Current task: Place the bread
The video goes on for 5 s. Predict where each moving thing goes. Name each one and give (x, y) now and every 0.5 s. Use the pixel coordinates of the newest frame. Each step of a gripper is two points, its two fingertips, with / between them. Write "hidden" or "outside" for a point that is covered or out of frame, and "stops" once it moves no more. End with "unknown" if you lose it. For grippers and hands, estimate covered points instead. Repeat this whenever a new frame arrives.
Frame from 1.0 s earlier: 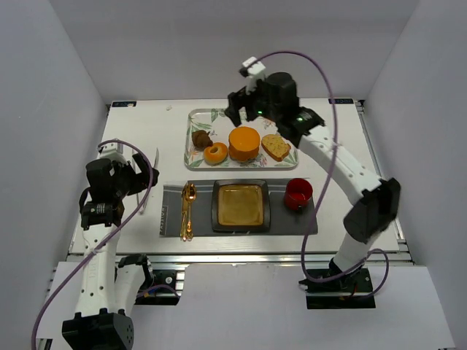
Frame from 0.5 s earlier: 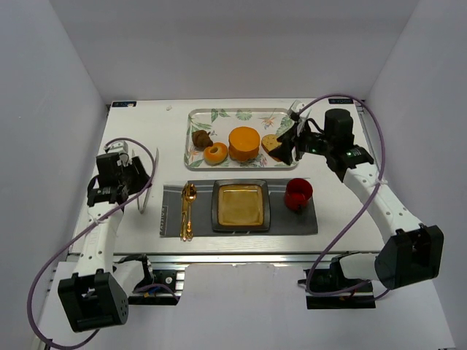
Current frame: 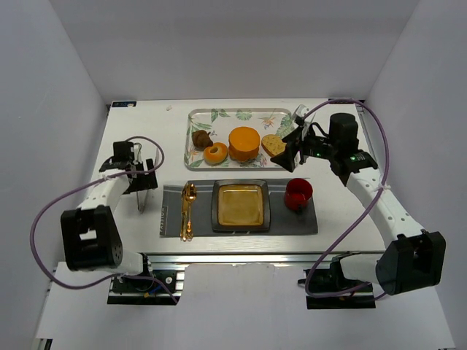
metal tongs: (144, 179) (145, 179) (146, 179) (159, 170) (179, 168) (189, 167) (192, 166) (191, 163) (193, 190) (201, 212) (186, 195)
orange bagel: (215, 153) (215, 153) (215, 153) (215, 153) (215, 153) (215, 153) (216, 152) (217, 146) (227, 172) (238, 203) (239, 206)
brown croissant: (202, 139) (202, 139) (202, 139) (202, 139) (202, 139) (202, 139) (202, 139) (198, 140) (192, 149) stops
robot's left gripper: (131, 191)/(153, 187) (136, 190)/(155, 189) (145, 189)/(149, 188) (166, 160)/(172, 159) (182, 173)/(190, 170) (185, 176)/(193, 172) (189, 175)/(193, 172) (189, 171)/(193, 169) (188, 198)/(192, 197) (193, 222)/(200, 220) (188, 202)/(195, 200)
robot's right gripper: (270, 158)/(280, 141) (276, 155)/(287, 140) (279, 152)/(291, 138) (280, 150)/(292, 136) (280, 153)/(292, 140) stops

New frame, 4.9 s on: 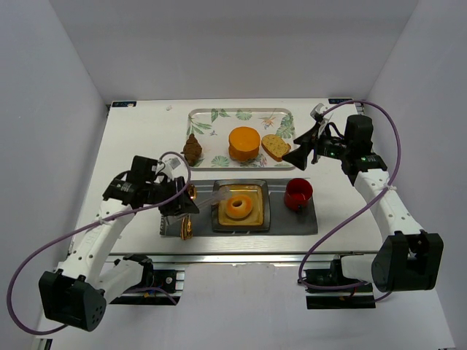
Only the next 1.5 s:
metal tongs: (199, 204) (154, 173) (145, 175) (147, 179)
robot's left gripper: (190, 213)/(198, 211) (156, 179)/(159, 177) (141, 184)/(150, 184) (130, 183)/(151, 182)

